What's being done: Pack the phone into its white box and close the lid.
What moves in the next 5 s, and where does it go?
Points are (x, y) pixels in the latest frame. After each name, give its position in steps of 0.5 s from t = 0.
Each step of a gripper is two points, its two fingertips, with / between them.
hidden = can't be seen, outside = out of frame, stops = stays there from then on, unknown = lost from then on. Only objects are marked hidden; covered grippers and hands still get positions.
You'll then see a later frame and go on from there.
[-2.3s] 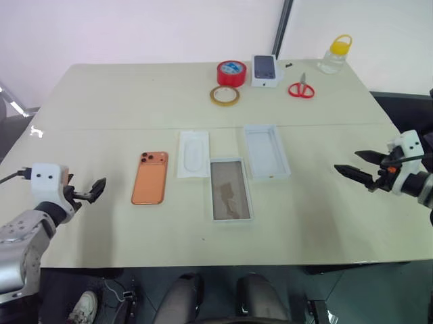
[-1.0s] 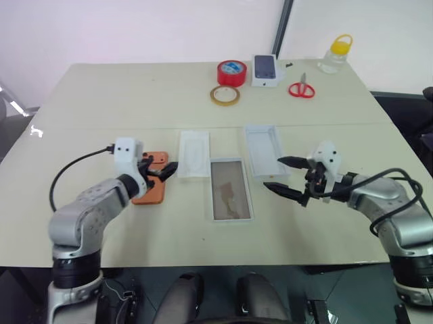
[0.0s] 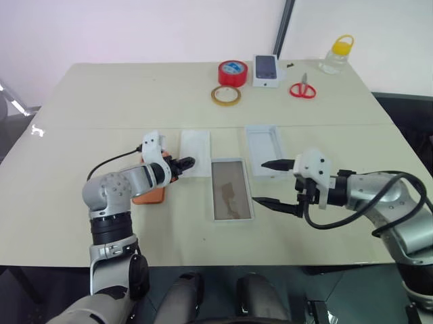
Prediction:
white insert tray: (194, 154) (200, 146) (216, 145) (223, 160) (229, 175) (234, 186) (232, 189) (231, 192) stops
left gripper: (195, 160)/(188, 167) (192, 156)/(190, 159) (203, 156)/(202, 159) (194, 164)/(199, 168) (185, 172)/(196, 176) (176, 174)/(192, 186) (175, 178)/(190, 192) (175, 182)/(189, 199) (175, 186)/(187, 204) (153, 171)/(153, 181) (158, 170)/(148, 177)
right gripper: (261, 165)/(252, 198) (259, 166)/(250, 199) (261, 166)/(252, 198) (258, 165)/(252, 188) (255, 164)/(251, 178) (246, 163)/(245, 165) (238, 181)/(237, 183) (230, 198)/(229, 201) (223, 213)/(223, 215) (199, 180)/(199, 183) (185, 175)/(185, 178)

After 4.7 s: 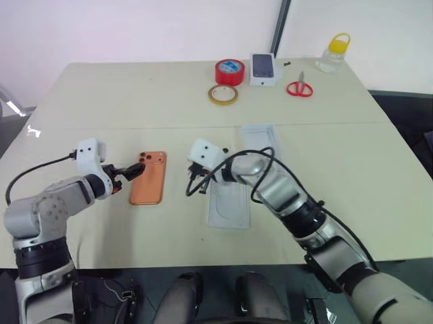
orange phone: (150, 178) (162, 177) (176, 176) (175, 176) (177, 173) (207, 182) (222, 191) (224, 195) stops
left gripper: (145, 165)/(139, 172) (166, 172)/(156, 179) (187, 176)/(173, 184) (176, 178)/(173, 182) (175, 176)/(172, 180) (205, 184)/(202, 188) (224, 192)/(217, 197) (231, 195)/(220, 202) (213, 191)/(211, 200) (162, 176)/(177, 194) (162, 177)/(176, 197)
right gripper: (189, 167)/(189, 170) (186, 178)/(186, 181) (189, 185)/(189, 188) (189, 186)/(189, 189) (195, 178)/(195, 180) (231, 178)/(231, 181) (245, 178)/(245, 181) (245, 177)/(245, 180) (235, 177)/(235, 180) (211, 177)/(211, 180) (218, 179)/(218, 181)

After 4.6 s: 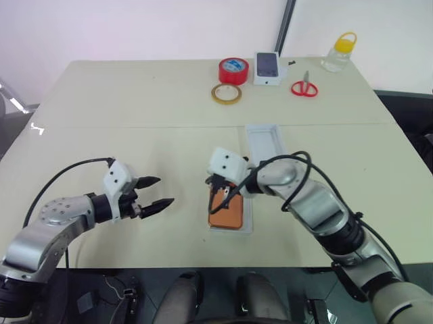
orange phone: (225, 195) (227, 196) (229, 196) (231, 196) (232, 197) (244, 200) (262, 205) (263, 204) (260, 204) (260, 204) (257, 202)
white insert tray: (231, 196) (231, 196) (231, 196) (231, 196) (232, 197) (244, 200) (262, 205) (263, 204) (260, 204) (260, 204) (257, 202)
white box base: (231, 198) (231, 198) (231, 198) (231, 198) (232, 198) (244, 201) (262, 206) (263, 206) (260, 205) (260, 205) (257, 204)
white box lid with orange phone picture: (267, 152) (267, 152) (267, 152) (267, 152) (267, 152) (274, 152) (286, 154) (285, 153) (280, 152) (281, 152) (275, 144)
left gripper: (161, 179)/(175, 199) (162, 177)/(176, 196) (163, 175)/(177, 194) (171, 175)/(182, 190) (202, 185)/(202, 187) (224, 195)/(224, 197) (241, 200)/(241, 202) (239, 202)/(239, 204) (222, 198)/(222, 200) (198, 190)/(198, 192) (193, 191)/(193, 193)
right gripper: (206, 180)/(206, 182) (221, 179)/(221, 181) (236, 178)/(236, 180) (249, 179)/(249, 182) (255, 188)/(255, 191) (263, 195)/(263, 198) (282, 200)/(282, 203) (286, 195)/(285, 201) (294, 173)/(290, 187) (260, 159)/(265, 162) (257, 153)/(260, 155)

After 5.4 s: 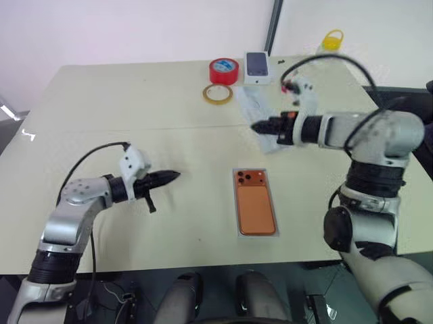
white box lid with orange phone picture: (261, 119) (209, 159) (220, 182) (234, 188) (235, 188) (242, 188) (257, 197) (263, 199) (264, 202) (260, 204) (261, 200)
left gripper: (181, 173)/(180, 175) (182, 159)/(182, 161) (210, 168)/(210, 170) (248, 176)/(248, 178) (200, 165)/(200, 167) (221, 186)/(221, 188) (234, 194)/(234, 196) (239, 197)/(239, 199) (239, 202)/(239, 205) (237, 202)/(237, 204) (238, 198)/(238, 200)
right gripper: (250, 126)/(252, 128) (201, 163)/(204, 166) (223, 166)/(223, 175) (273, 137)/(267, 157) (264, 174)/(263, 178) (263, 180)/(263, 182) (277, 186)/(277, 188) (281, 188)/(281, 190) stops

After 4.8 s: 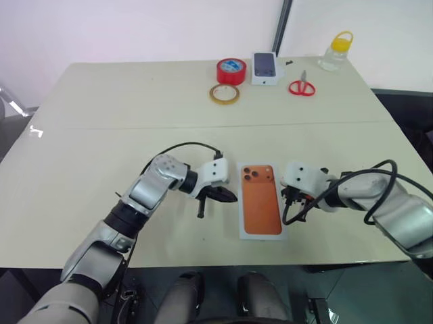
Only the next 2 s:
left gripper: (237, 199)/(237, 201) (239, 196)/(239, 198) (230, 183)/(230, 185) (250, 174)/(249, 176) (211, 141)/(210, 143)
right gripper: (281, 191)/(281, 194) (282, 190)/(282, 193) (288, 188)/(288, 191) (269, 217)/(269, 220) (284, 175)/(284, 178)

